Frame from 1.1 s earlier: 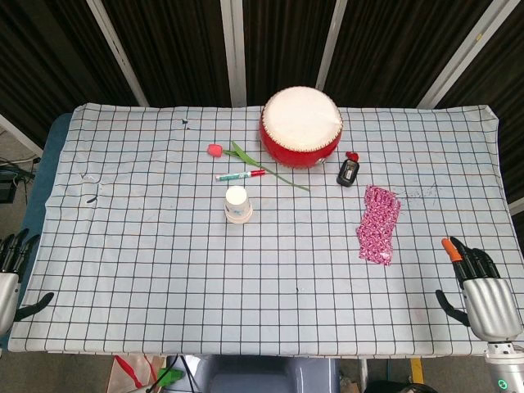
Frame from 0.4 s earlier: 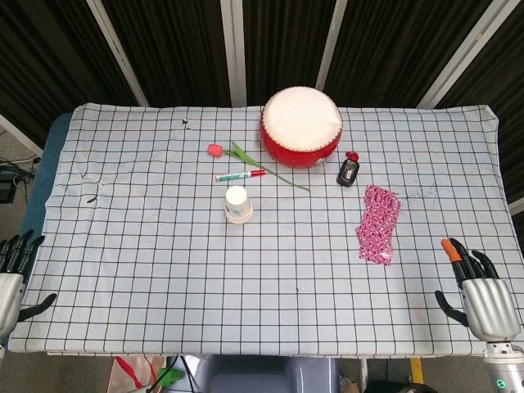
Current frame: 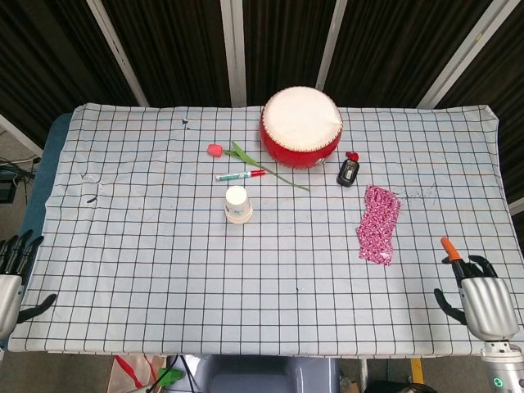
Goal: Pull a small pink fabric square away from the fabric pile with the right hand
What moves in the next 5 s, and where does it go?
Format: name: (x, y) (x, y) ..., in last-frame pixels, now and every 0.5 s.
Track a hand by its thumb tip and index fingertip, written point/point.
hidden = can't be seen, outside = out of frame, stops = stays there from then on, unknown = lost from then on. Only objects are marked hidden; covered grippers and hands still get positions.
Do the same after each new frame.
pink patterned square: (376, 252) (376, 252) (376, 252) (376, 252) (376, 252) (376, 252) (376, 257) (376, 267) stops
right robot hand: (436, 290)/(444, 239) (427, 276)/(416, 237) (421, 282)/(407, 248) (409, 283)/(392, 252) (393, 281)/(378, 252) (388, 279)/(374, 251) (388, 284)/(373, 256) (391, 296)/(373, 267) (390, 299)/(372, 270) (388, 283)/(371, 252) (392, 277)/(378, 247)

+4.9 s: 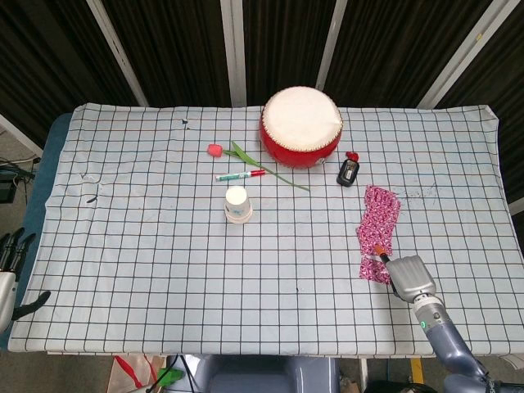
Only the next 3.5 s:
pink patterned square: (376, 245) (376, 245) (370, 243) (352, 244) (332, 248) stops
right robot hand: (392, 278)/(377, 246) (394, 274)/(379, 247) (385, 273)/(371, 246) (369, 272)/(354, 246) (350, 273)/(333, 250) (344, 269)/(327, 243) (365, 275)/(350, 235) (426, 306)/(421, 258)

